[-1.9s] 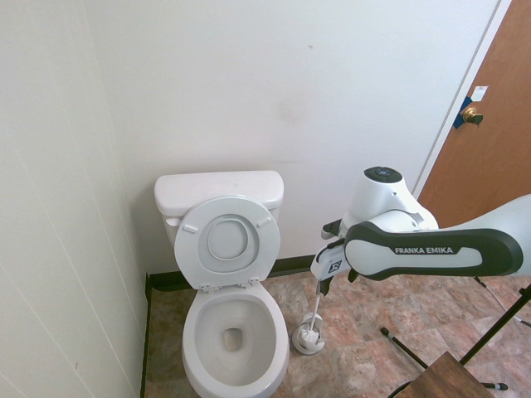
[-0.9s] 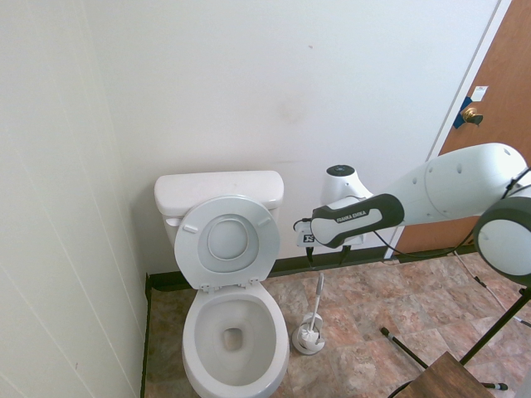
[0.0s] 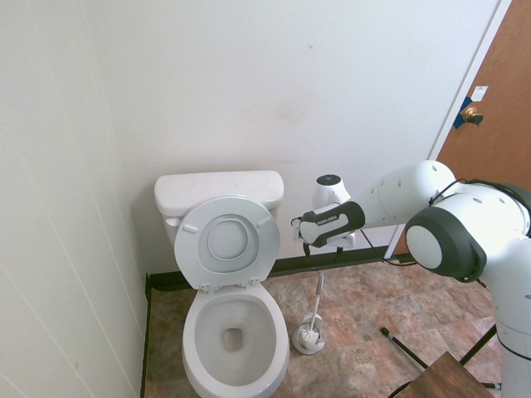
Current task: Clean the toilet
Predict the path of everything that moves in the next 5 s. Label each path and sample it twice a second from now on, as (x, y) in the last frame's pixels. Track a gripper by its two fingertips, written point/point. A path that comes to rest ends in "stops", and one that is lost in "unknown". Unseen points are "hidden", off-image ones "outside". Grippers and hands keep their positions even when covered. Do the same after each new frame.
white toilet brush: (314, 315) (314, 315) (314, 315) (314, 315) (314, 315) (314, 315) (314, 315) (314, 316) (319, 316) (330, 314) (345, 303)
robot gripper: (308, 258)/(336, 260) (311, 269)/(334, 273) (311, 277)/(333, 282) (311, 285)/(333, 289) (312, 285)/(331, 289) (314, 286)/(326, 288) (317, 287)/(322, 288) (317, 288)/(322, 289) (322, 290)/(327, 291) (335, 288)/(340, 288) (345, 274)/(351, 273)

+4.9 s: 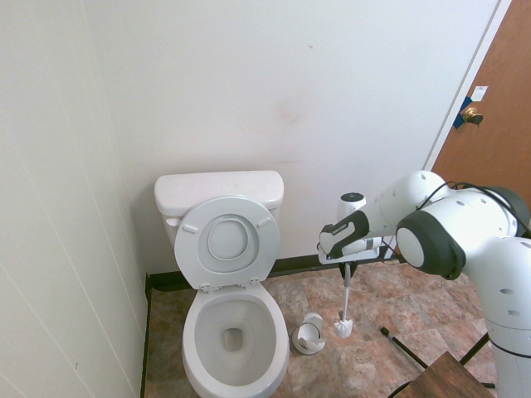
white toilet brush: (345, 308) (344, 292) (313, 294) (280, 297) (249, 300) (237, 302) (231, 304) (227, 314) (232, 331) (241, 336) (255, 320)
robot gripper: (344, 279)/(350, 278) (347, 262)/(355, 261) (318, 264)/(325, 262) (286, 267)/(294, 265) (256, 271)/(264, 269) (243, 277)/(250, 274) (233, 280)/(240, 278) (226, 291)/(233, 288) (231, 311)/(238, 308) (241, 319)/(248, 316) (258, 302)/(265, 300)

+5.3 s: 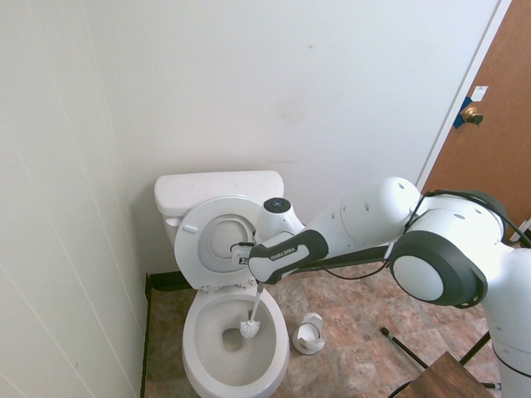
white toilet brush: (254, 309) (235, 302) (236, 305) (262, 294) (290, 268) (314, 261) (322, 279) (326, 294) (325, 302) (328, 305) (322, 307)
robot gripper: (258, 287)/(265, 285) (236, 280)/(243, 278) (236, 283)/(242, 281) (264, 268)/(271, 267) (295, 240)/(304, 239) (319, 233)/(327, 233) (327, 250)/(335, 251) (332, 265)/(339, 266) (332, 274)/(338, 276) (333, 277)/(340, 278) (327, 281)/(333, 282)

